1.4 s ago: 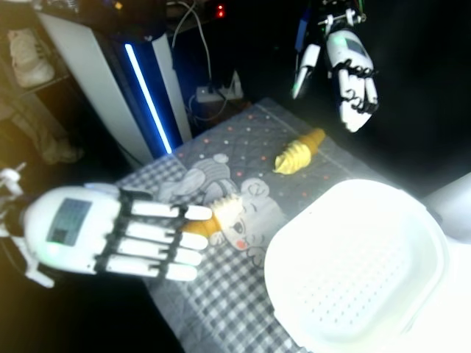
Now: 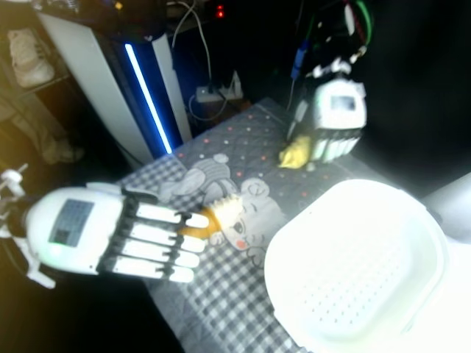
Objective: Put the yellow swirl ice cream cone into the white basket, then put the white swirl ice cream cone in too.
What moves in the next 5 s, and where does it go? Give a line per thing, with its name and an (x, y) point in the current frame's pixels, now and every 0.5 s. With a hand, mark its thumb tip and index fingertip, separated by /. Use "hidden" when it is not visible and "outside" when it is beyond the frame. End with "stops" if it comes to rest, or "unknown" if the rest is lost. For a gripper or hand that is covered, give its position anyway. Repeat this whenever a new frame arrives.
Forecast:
yellow swirl ice cream cone: (302, 149) (349, 173) (372, 206) (361, 234) (354, 231) (347, 228) (343, 226) stops
left robot hand: (156, 198)/(208, 221) (159, 199)/(211, 222) (163, 200)/(215, 222) (169, 196)/(222, 215) (178, 185)/(236, 198) (187, 173)/(251, 181) (195, 168)/(258, 175) (201, 174)/(255, 185) (207, 181)/(253, 194) (212, 192)/(253, 203) (213, 198)/(243, 207)
right robot hand: (288, 140)/(311, 166) (321, 165)/(361, 194) (343, 192)/(394, 227) (336, 196)/(387, 237) (312, 163)/(362, 197) (288, 130)/(336, 156) (275, 108)/(324, 130) (279, 104)/(330, 125) (283, 101)/(336, 121) stops

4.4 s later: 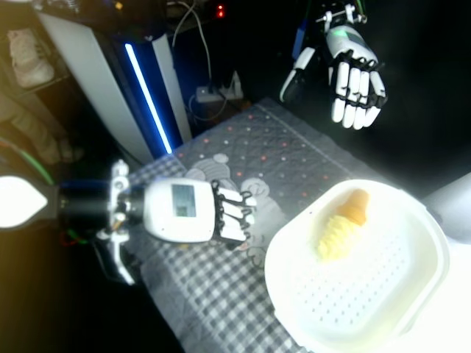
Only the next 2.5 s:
white swirl ice cream cone: (213, 219) (214, 217) (215, 214) (258, 206) hidden hidden
left robot hand: (212, 190)/(255, 201) (213, 199)/(244, 208) (211, 195)/(239, 203) (245, 180)/(295, 192) (310, 232)/(362, 245) (299, 187)/(431, 208)
right robot hand: (283, 101)/(336, 121) (282, 100)/(334, 122) (281, 99)/(333, 121) (277, 103)/(324, 128) (277, 103)/(324, 129) (285, 101)/(337, 120)

